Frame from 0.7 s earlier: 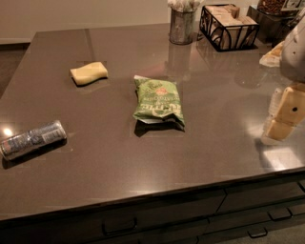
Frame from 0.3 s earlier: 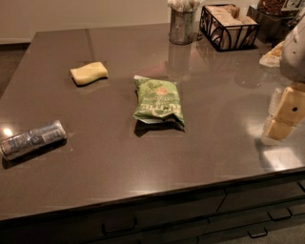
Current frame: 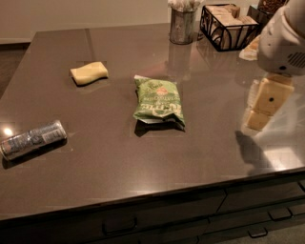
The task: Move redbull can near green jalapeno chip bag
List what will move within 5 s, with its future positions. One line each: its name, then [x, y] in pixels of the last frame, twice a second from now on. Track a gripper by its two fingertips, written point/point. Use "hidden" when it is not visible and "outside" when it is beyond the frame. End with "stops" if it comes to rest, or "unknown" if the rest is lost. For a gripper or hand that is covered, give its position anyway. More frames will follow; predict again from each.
silver and blue Red Bull can: [33, 140] [33, 140] [33, 140] [33, 140] [33, 140] [33, 140] [33, 140] [33, 140] [43, 131] [61, 118] [84, 105]
robot gripper with beige fingers: [248, 133]/[251, 105] [201, 121]/[201, 94] [157, 121]/[155, 95] [121, 128]/[117, 103] [98, 139]/[91, 112] [74, 149]/[65, 122] [60, 154]/[50, 126] [52, 150]/[46, 129] [62, 136]/[59, 123] [80, 124]/[78, 112] [102, 112]/[100, 100]

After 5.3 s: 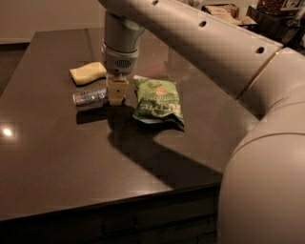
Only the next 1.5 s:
silver and blue Red Bull can: [99, 96] [105, 100] [111, 104] [110, 107]
robot gripper with beige fingers: [116, 103]/[115, 92] [121, 107]/[120, 95] [125, 111]/[124, 99] [127, 122]/[125, 99]

